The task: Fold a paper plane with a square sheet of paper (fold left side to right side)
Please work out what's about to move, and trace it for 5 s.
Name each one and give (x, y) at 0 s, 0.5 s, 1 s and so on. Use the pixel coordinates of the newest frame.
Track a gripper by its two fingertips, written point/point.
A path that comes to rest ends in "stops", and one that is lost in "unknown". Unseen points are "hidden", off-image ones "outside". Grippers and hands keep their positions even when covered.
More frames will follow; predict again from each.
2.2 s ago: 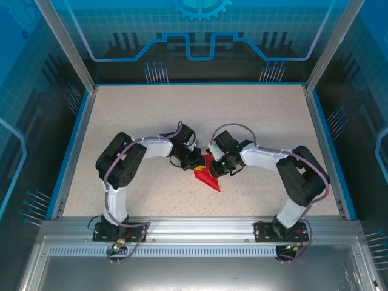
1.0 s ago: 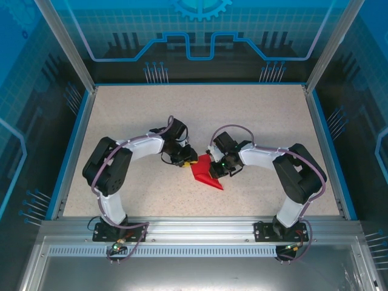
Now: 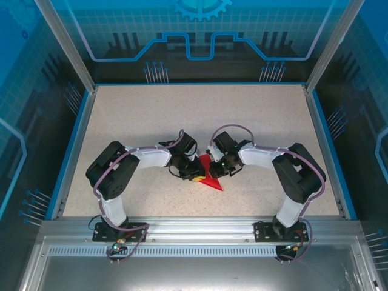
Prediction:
robot's left gripper: (202, 179)/(204, 178) (201, 182)/(203, 181) (201, 182)/(202, 181) (201, 182)/(202, 181) (201, 182)/(202, 181) (202, 182)/(203, 181) (202, 181)/(203, 181) (202, 181)/(203, 181) (202, 180)/(205, 180) (210, 183)/(210, 183) (215, 184)/(215, 184)
robot's right gripper: (212, 175)/(212, 175) (212, 175)/(212, 175) (212, 172)/(215, 171) (212, 188)/(215, 188) (215, 190)/(217, 190) (220, 192)/(223, 192) (226, 189)/(227, 189) (219, 188)/(219, 188) stops

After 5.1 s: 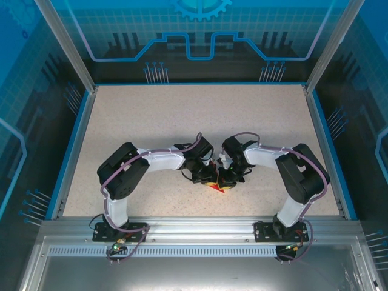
robot's left gripper: (215, 184)/(215, 184) (213, 188)/(213, 188) (212, 187)/(212, 187) (197, 179)/(197, 179) (189, 177)/(190, 177) (210, 182)/(211, 182) (210, 182)/(210, 182) (210, 182)/(211, 182) (206, 176)/(211, 175) (188, 172)/(198, 168) (194, 181)/(204, 176)
robot's right gripper: (221, 189)/(221, 189) (221, 188)/(221, 188) (221, 188)/(221, 188) (221, 189)/(221, 189) (221, 188)/(221, 188) (221, 187)/(221, 187) (218, 188)/(218, 188) (221, 191)/(221, 191) (230, 190)/(232, 190) (212, 171)/(218, 169) (215, 171)/(216, 170)

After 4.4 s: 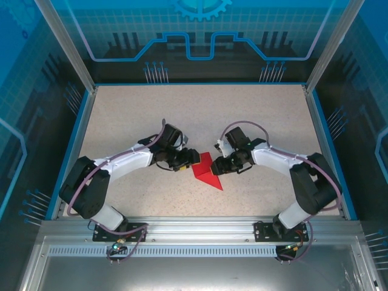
robot's left gripper: (189, 167)/(199, 163) (193, 180)/(203, 174) (202, 175)/(205, 173) (206, 169)/(209, 167) (204, 168)/(208, 166) (195, 168)/(204, 162) (188, 171)/(195, 166) (193, 175)/(201, 170) (198, 173)/(205, 168) stops
robot's right gripper: (213, 172)/(220, 171) (215, 171)/(216, 170) (217, 168)/(224, 166) (211, 188)/(220, 179) (214, 186)/(218, 181) (216, 184)/(216, 184) (216, 183)/(216, 183) (214, 183)/(214, 183) (214, 182)/(214, 182) (213, 183)/(213, 183) (211, 173)/(214, 173)

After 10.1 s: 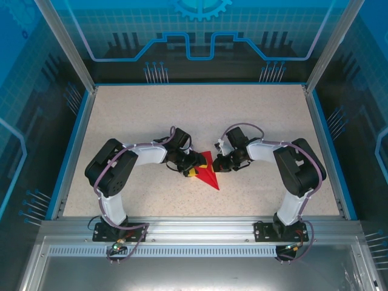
robot's left gripper: (198, 173)/(206, 168) (198, 173)/(206, 168) (198, 173)/(206, 168) (198, 172)/(206, 167) (207, 164)/(210, 162) (205, 168)/(208, 166) stops
robot's right gripper: (213, 171)/(213, 171) (214, 171)/(214, 171) (214, 171)/(214, 171) (214, 171)/(215, 171) (214, 171)/(215, 171) (215, 171)/(215, 171) (213, 167)/(217, 168) (209, 176)/(212, 177) (210, 182)/(213, 182) (211, 183)/(215, 183) (213, 185)/(216, 186)

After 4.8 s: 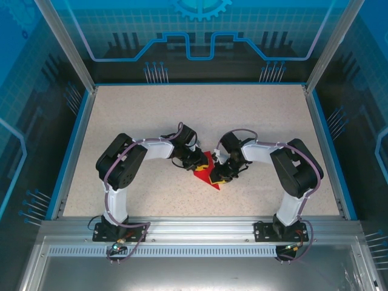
robot's left gripper: (205, 169)/(207, 167) (206, 170)/(208, 169) (206, 171)/(209, 169) (206, 171)/(208, 169) (206, 170)/(209, 169) (206, 164)/(208, 163) (212, 176)/(213, 175) (211, 177)/(212, 177) (205, 167)/(207, 167) (196, 152)/(198, 152) (186, 143)/(191, 140)
robot's right gripper: (212, 184)/(215, 184) (215, 188)/(218, 189) (220, 195)/(222, 195) (220, 189)/(221, 189) (216, 186)/(216, 186) (216, 186)/(216, 186) (216, 186)/(216, 186) (216, 186)/(216, 186) (216, 186)/(216, 186) (217, 186)/(217, 186) (215, 182)/(218, 182)

